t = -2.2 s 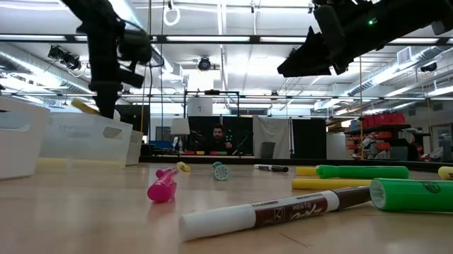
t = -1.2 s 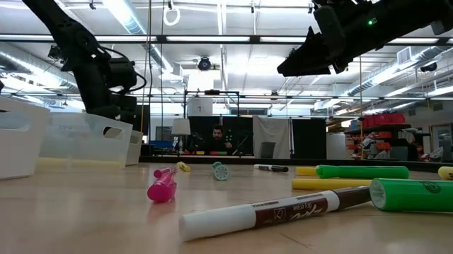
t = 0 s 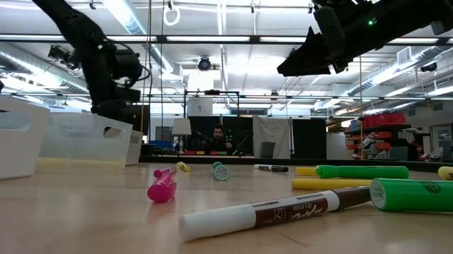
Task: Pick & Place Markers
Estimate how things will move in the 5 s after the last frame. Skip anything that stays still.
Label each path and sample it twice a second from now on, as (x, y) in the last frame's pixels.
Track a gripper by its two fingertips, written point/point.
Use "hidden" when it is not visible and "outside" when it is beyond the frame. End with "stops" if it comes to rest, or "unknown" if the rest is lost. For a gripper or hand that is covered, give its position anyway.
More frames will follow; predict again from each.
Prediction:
green highlighter: (362, 172) (362, 172) (362, 172) (362, 172) (362, 172) (362, 172) (362, 172) (362, 170) (319, 88) (288, 19) (268, 9)
robot's left gripper: (115, 140)/(118, 141) (144, 106)/(148, 102) (207, 49)/(206, 42) (254, 75)/(253, 68) (282, 91)/(283, 82) (283, 91)/(283, 82) (283, 92)/(283, 83) (283, 92)/(283, 82) (261, 27)/(256, 16) (237, 53)/(236, 46) (223, 42)/(222, 36)
robot's right gripper: (278, 71)/(283, 73) (277, 68)/(282, 71) (276, 67)/(282, 72) (288, 70)/(295, 76) (325, 118)/(328, 123) (346, 153)/(342, 156) (365, 168)/(356, 167) (376, 182)/(372, 182) (310, 93)/(307, 96) (287, 14)/(286, 17) (250, 5)/(250, 8)

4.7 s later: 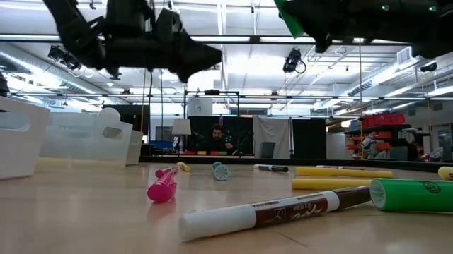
green highlighter: (285, 9) (256, 8) (227, 7) (227, 17) (225, 24) (170, 73) (126, 113) hidden hidden hidden hidden
robot's left gripper: (222, 57)/(222, 51) (227, 29)/(225, 21) (229, 18)/(220, 5) (227, 13)/outside outside (203, 40)/(204, 39) (136, 115)/(137, 117) (116, 144)/(115, 146) (113, 146)/(111, 150) (154, 118)/(157, 118) (213, 74)/(213, 70)
robot's right gripper: (281, 9)/(280, 13) (226, 15)/(226, 19) (222, 10)/(222, 13) (223, 16)/(223, 20) (222, 24)/(223, 28) (246, 20)/(245, 32) (244, 31)/(244, 42) (245, 33)/(244, 44) (245, 33)/(244, 44) (255, 59)/(255, 69) (378, 58)/(357, 80)

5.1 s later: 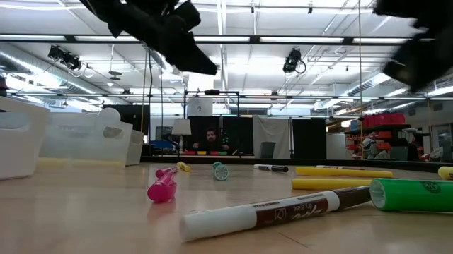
red dry-erase marker: hidden hidden hidden hidden hidden (312, 32) (293, 13) (274, 1) (262, 5) (231, 15) (132, 27)
robot's left gripper: (216, 73)/(216, 70) (218, 106)/(219, 106) (220, 113)/(221, 113) (219, 113)/(221, 113) (220, 113)/(221, 113) (251, 76)/(248, 73) (275, 36)/(273, 28) (276, 2)/outside (280, 1)/outside (248, 35)/(249, 34) (141, 52)/(140, 52)
robot's right gripper: (438, 67)/(407, 93) outside outside outside outside (347, 47)/(347, 48) outside outside outside outside outside

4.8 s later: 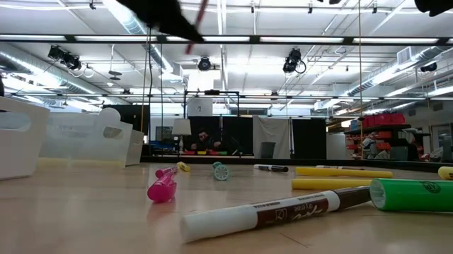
red dry-erase marker: (199, 19) (56, 36) hidden hidden hidden hidden hidden hidden hidden hidden hidden
robot's left gripper: (205, 40)/(204, 40) (17, 61)/(13, 59) outside outside outside outside (118, 85)/(107, 86) (228, 63)/(230, 57) (233, 70)/(236, 64) stops
robot's right gripper: outside outside/(270, 2) (256, 3)/(258, 6) (255, 12)/(257, 14) (254, 16)/(257, 17) (254, 17)/(257, 18) (261, 28)/(266, 32) (298, 56)/(300, 62) (400, 129)/(402, 134) outside outside

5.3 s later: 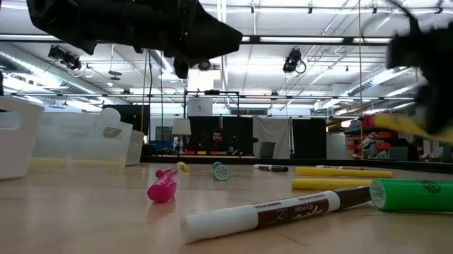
yellow highlighter: (420, 128) (349, 63) (320, 42) (319, 44) (318, 43) (294, 48) (183, 82) (118, 118) hidden hidden hidden
robot's left gripper: (239, 47)/(242, 38) (276, 25)/(284, 13) (300, 22)/outside (304, 16)/outside (311, 17)/(315, 7) (304, 12)/(307, 5) (186, 62)/(188, 63) (124, 119)/(124, 122) (109, 140)/(109, 143) (102, 140)/(102, 146) (150, 94)/(154, 97)
robot's right gripper: (431, 137)/(429, 139) (321, 30)/(317, 35) (316, 44)/(312, 48) (316, 44)/(312, 48) (315, 42)/(312, 47) (317, 36)/(310, 46) (316, 30)/(308, 43) (314, 32)/(307, 44) stops

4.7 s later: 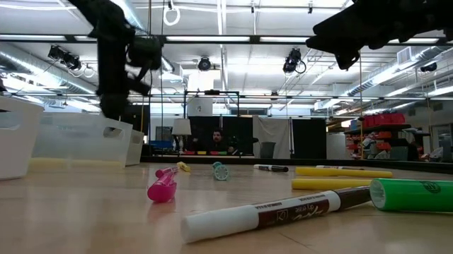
yellow marker: (344, 173) (344, 173) (344, 173) (343, 170) (341, 164) (331, 149) (310, 124) (302, 117) stops
robot's left gripper: (112, 124)/(113, 131) (185, 83)/(190, 83) (243, 65)/(251, 56) (288, 85)/(300, 77) (288, 87)/(299, 78) (280, 75)/(290, 70) (270, 102)/(279, 101) (269, 108)/(274, 108) (271, 109)/(276, 108) (272, 110)/(274, 109) (265, 110)/(265, 110)
robot's right gripper: (313, 33)/(307, 44) (312, 36)/(306, 47) (315, 79)/(311, 86) (348, 158)/(342, 157) (368, 183)/(363, 181) (348, 149)/(347, 149) (321, 122)/(320, 123) (321, 123)/(321, 123) (321, 123)/(320, 123) (321, 123)/(320, 123) (319, 110)/(315, 112)

